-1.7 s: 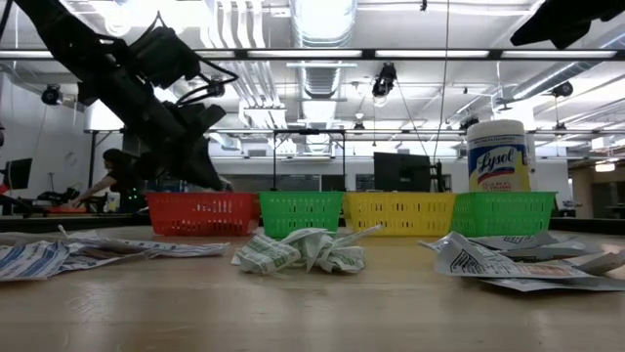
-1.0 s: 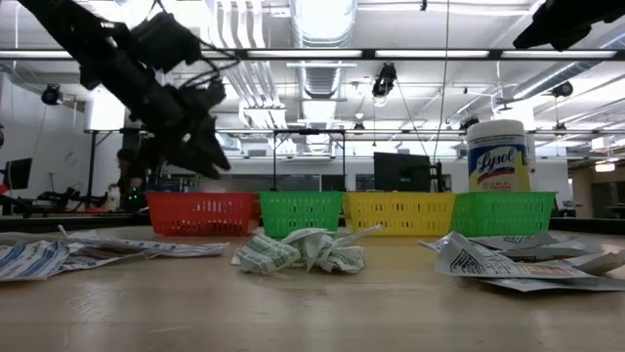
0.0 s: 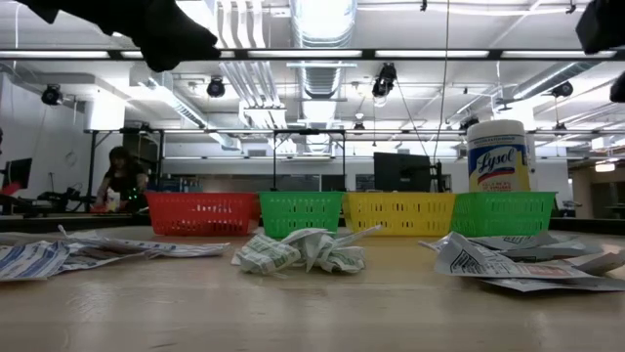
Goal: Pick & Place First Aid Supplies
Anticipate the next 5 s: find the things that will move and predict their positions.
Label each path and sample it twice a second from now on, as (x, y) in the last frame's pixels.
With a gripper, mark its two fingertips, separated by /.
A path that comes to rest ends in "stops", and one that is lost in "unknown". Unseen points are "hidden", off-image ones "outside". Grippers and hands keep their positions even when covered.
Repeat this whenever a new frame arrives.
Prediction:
robot's left gripper: (217, 53)/(215, 42) (208, 50)/(203, 38) (193, 60)/(187, 49) (179, 67)/(171, 55) (178, 74)/(170, 62) (178, 73)/(170, 62) (178, 73)/(170, 61) (178, 74)/(170, 61) (178, 77)/(171, 64) (188, 80)/(181, 66) (219, 72)/(213, 55)
robot's right gripper: outside outside outside outside outside outside outside outside outside outside (485, 103)/(485, 103)

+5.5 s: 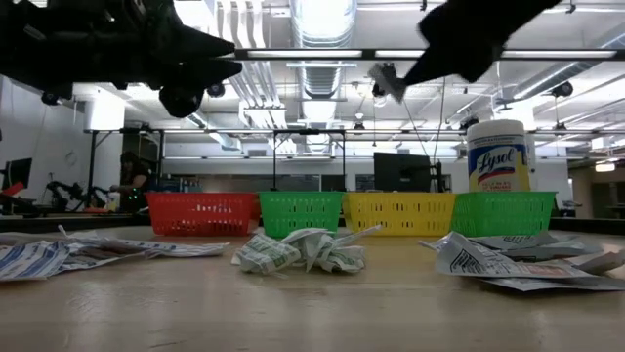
small white packet: (388, 82) (335, 76) (332, 74) (328, 77) (299, 108) (270, 139) (241, 169) (231, 179) (222, 189) (212, 199) hidden
robot's left gripper: (242, 69)/(238, 52) (287, 70)/(285, 55) (323, 72)/(324, 58) (329, 82)/(332, 75) (327, 86)/(327, 86) (277, 131)/(277, 131) (238, 170)/(238, 170) (221, 185)/(221, 185) (215, 191)/(215, 191) (211, 193)/(211, 193) (209, 194)/(210, 194)
robot's right gripper: (407, 81)/(407, 81) (357, 70)/(357, 70) (354, 66)/(354, 66) (346, 62)/(346, 62) (351, 70)/(351, 70) (401, 97)/(404, 91) (433, 100)/(435, 94) (479, 85)/(480, 78) (528, 62)/(526, 61) (552, 31)/(544, 37) (564, 13)/(555, 20)

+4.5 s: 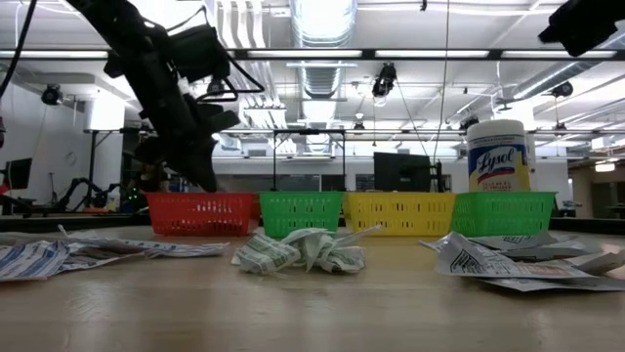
robot's left gripper: (211, 193)/(211, 193) (209, 194)/(210, 194) (210, 194)/(210, 194) (209, 194)/(210, 194) (196, 188)/(209, 185) (196, 130)/(207, 124) (212, 86)/(213, 73) (193, 93)/(190, 78) (185, 88)/(180, 74) (183, 92)/(178, 78) (183, 93)/(178, 79)
robot's right gripper: (552, 31)/(544, 37) (564, 13)/(555, 20) (569, 1)/(559, 8) outside/(556, 4) outside/(556, 4) outside/(556, 6) outside/(579, 0) outside outside outside outside

